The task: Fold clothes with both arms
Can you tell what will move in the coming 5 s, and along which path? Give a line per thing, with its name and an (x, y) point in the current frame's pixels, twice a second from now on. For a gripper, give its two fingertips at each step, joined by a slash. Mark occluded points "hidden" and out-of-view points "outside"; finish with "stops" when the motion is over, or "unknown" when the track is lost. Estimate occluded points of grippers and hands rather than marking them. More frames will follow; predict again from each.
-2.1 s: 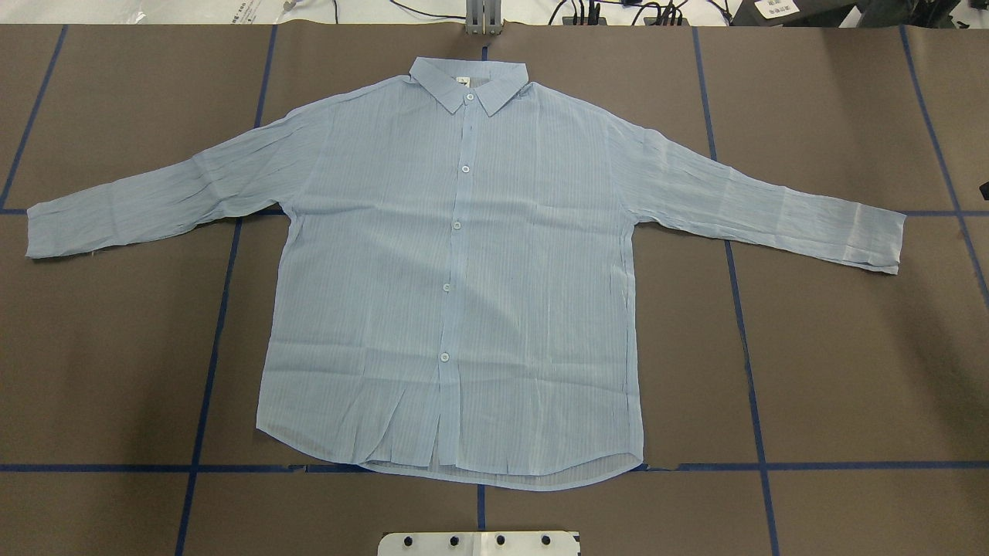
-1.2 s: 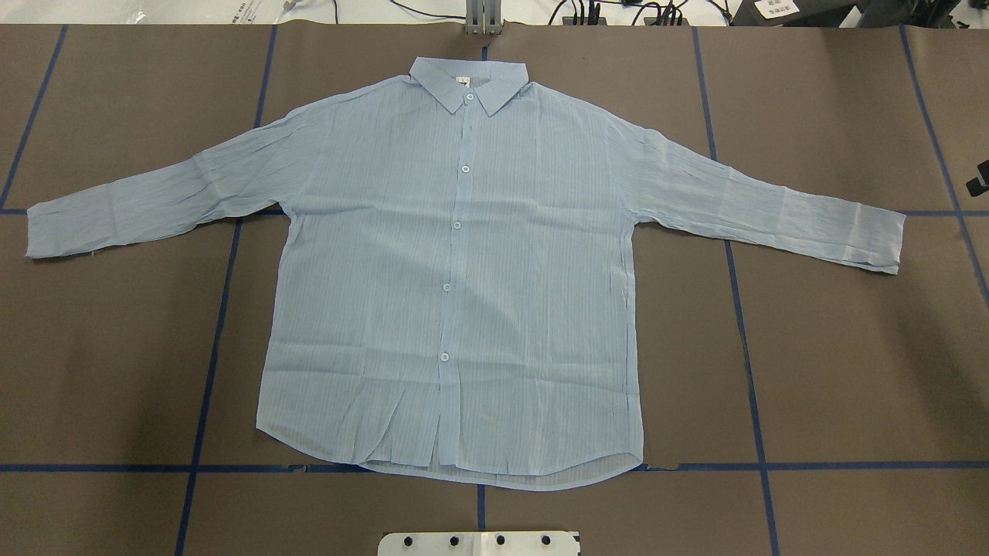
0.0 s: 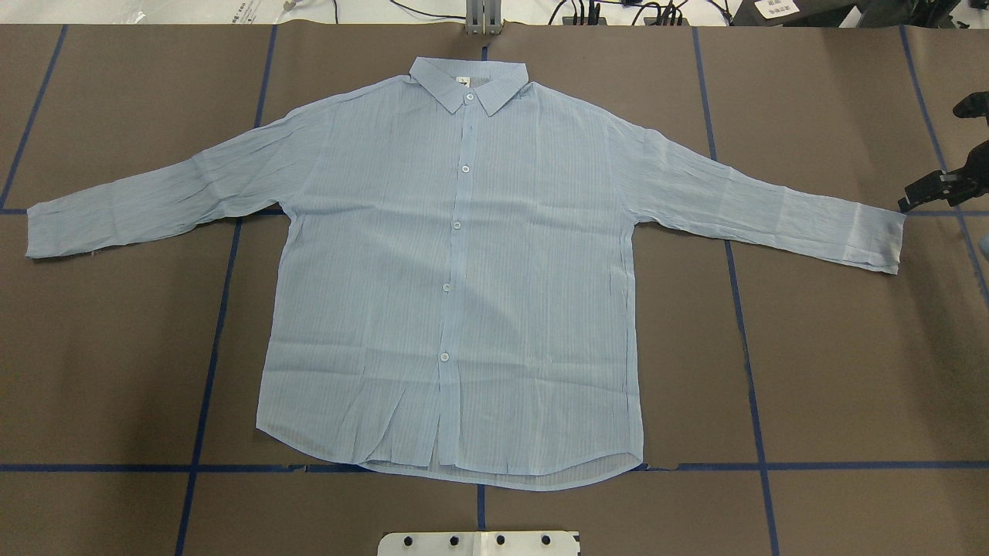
light blue shirt: (462, 267) (462, 267) (462, 267) (462, 267) (462, 267) (459, 268) (447, 269) (437, 271) (430, 272) stops
robot's right gripper: (904, 208)/(949, 202) (894, 213)/(937, 207) (889, 217)/(926, 212) (889, 219)/(911, 216) (890, 216)/(890, 216) (857, 204)/(857, 204) (705, 195)/(705, 195) (555, 161)/(555, 161) (436, 135)/(436, 135) (377, 133)/(377, 133) (367, 141)/(367, 141)

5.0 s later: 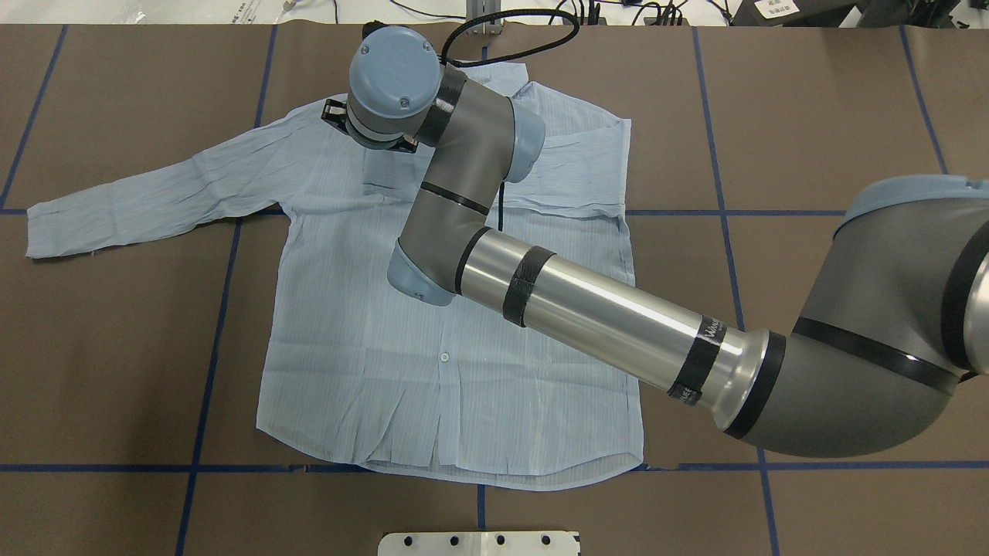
robot's left gripper: outside outside outside outside outside/(35, 224) outside/(45, 247) (10, 255)/(48, 254) (12, 253)/(50, 252) (12, 246)/(49, 246) (19, 248)/(53, 249) (27, 251)/(53, 252)
robot's right gripper: (367, 141)/(367, 141) (340, 137)/(359, 144) (332, 121)/(386, 145) (430, 122)/(483, 148) (509, 140)/(561, 164) (522, 146)/(573, 169) (525, 148)/(576, 171) stops

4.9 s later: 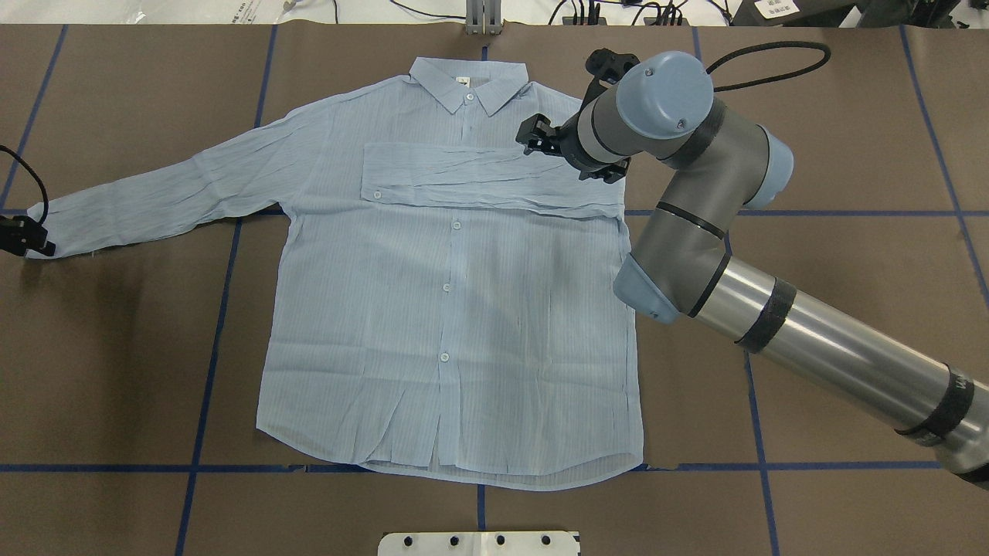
light blue shirt: (427, 273) (432, 274) (437, 276) (442, 277) (451, 281) (458, 284) stops
robot's left gripper: (24, 251)/(54, 251) (44, 249)/(44, 249) (78, 217)/(79, 217) (251, 164)/(251, 164) (432, 145)/(432, 145) (518, 158)/(518, 158) (524, 164)/(555, 147) (469, 180)/(525, 148) (333, 163)/(386, 144) (294, 174)/(346, 158) (280, 187)/(331, 170)
robot's right gripper: (529, 151)/(580, 174) (529, 151)/(580, 174) (534, 152)/(585, 175) (581, 158)/(632, 176) (626, 164)/(678, 178) (648, 176)/(701, 188) (644, 176)/(697, 190) (606, 218)/(658, 234) (578, 315)/(631, 335) (572, 406)/(628, 427) (588, 432)/(643, 452)

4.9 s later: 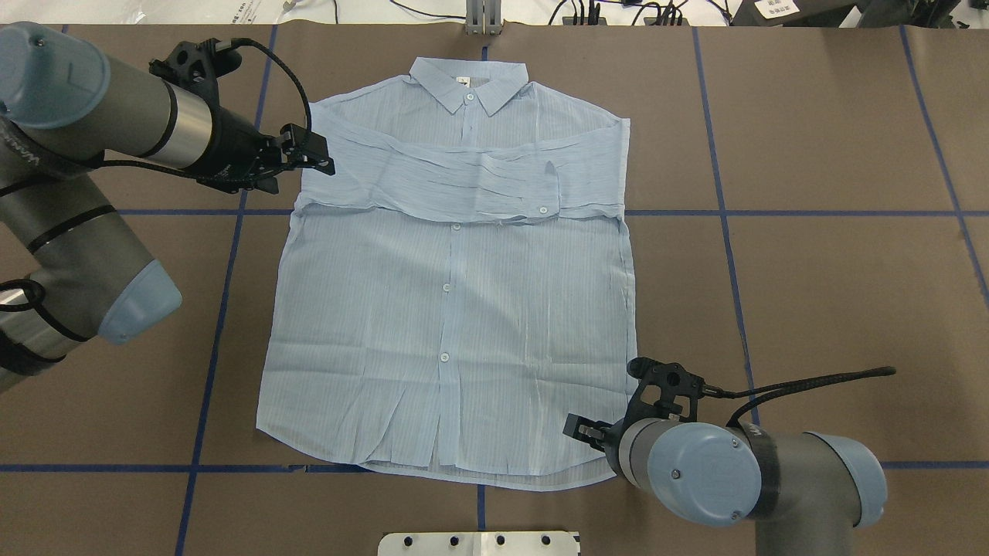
robot's left gripper: (281, 186)/(332, 170) (280, 188)/(332, 171) (280, 188)/(332, 171) (282, 189)/(334, 170) (271, 243)/(324, 223) (236, 356)/(292, 341) (247, 408)/(303, 391) (250, 423)/(304, 406) (262, 422)/(296, 411) (264, 428)/(288, 420) (261, 434)/(290, 425)
robot's right gripper: (582, 428)/(637, 448) (599, 441)/(652, 462) (609, 446)/(645, 460) (638, 454)/(638, 454) (645, 455)/(645, 456) (646, 463)/(646, 464) (648, 473)/(648, 473) (648, 476)/(648, 476) (645, 476)/(645, 476) stops

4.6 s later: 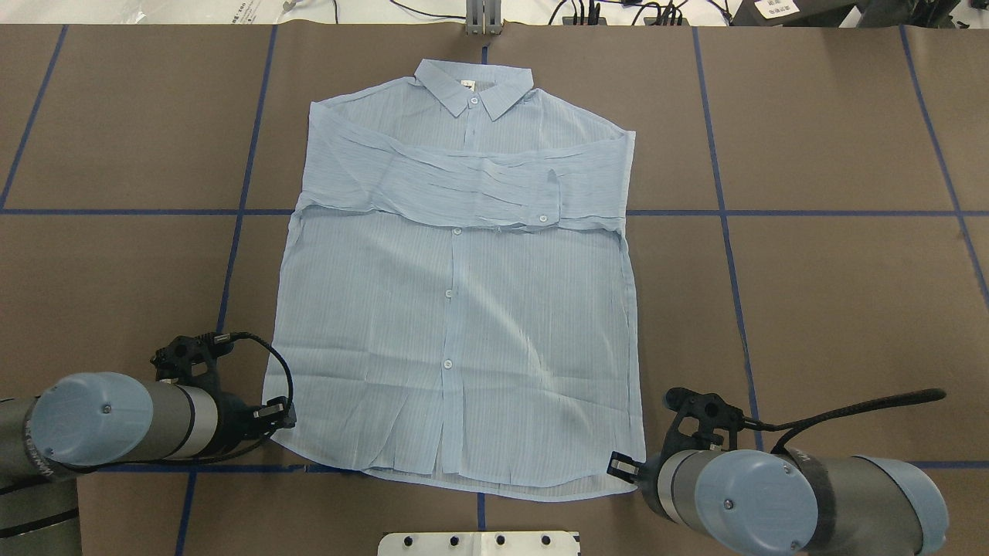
light blue shirt: (464, 290) (465, 291) (467, 291) (471, 297) (471, 294) (470, 279) (467, 241) (465, 212) (464, 201) (461, 188) (460, 183)
robot's left gripper: (261, 429)/(290, 420) (263, 435)/(288, 427) (278, 434)/(278, 434) (295, 446)/(296, 446) (301, 458)/(301, 458) (297, 360)/(297, 360) (265, 255)/(265, 254) (277, 192)/(277, 192) (285, 139)/(285, 139) (290, 109)/(291, 109) (298, 95)/(298, 95)
robot's right gripper: (639, 476)/(639, 477) (638, 476)/(639, 476) (642, 473)/(642, 473) (663, 474)/(663, 474) (670, 456)/(671, 456) (651, 366)/(651, 367) (666, 262)/(666, 262) (646, 189)/(646, 189) (632, 135)/(632, 135) (623, 109)/(623, 109) (619, 98)/(619, 99)

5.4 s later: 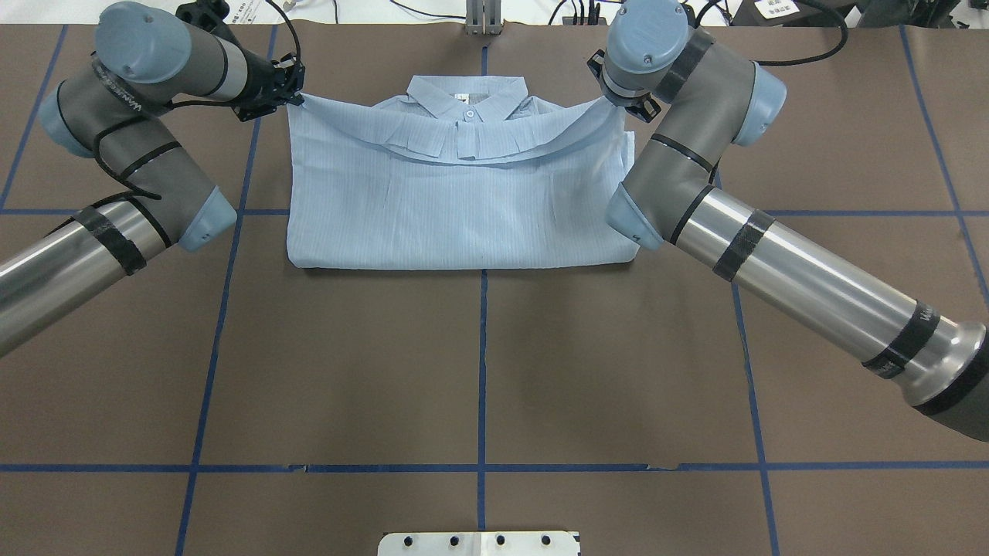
light blue shirt: (460, 182) (463, 184) (464, 184) (464, 184) (464, 184) (464, 184) (479, 204) (496, 228) (538, 322) (547, 358) (547, 358)
robot's left gripper: (300, 100)/(300, 100) (297, 103)/(307, 95) (300, 98)/(310, 90) (298, 97)/(308, 89) (296, 96)/(306, 87) (292, 88)/(301, 81) (282, 87)/(291, 79) (278, 87)/(286, 79) (289, 95)/(298, 87) (322, 175)/(333, 165) (348, 260)/(364, 245)
robot's right gripper: (618, 101)/(618, 101) (605, 98)/(623, 115) (606, 145)/(648, 180) (619, 206)/(663, 238) (617, 218)/(659, 247) (624, 231)/(642, 243) (630, 240)/(631, 241) (644, 342)/(645, 343) (647, 497)/(648, 498) outside (616, 424)/(678, 467)

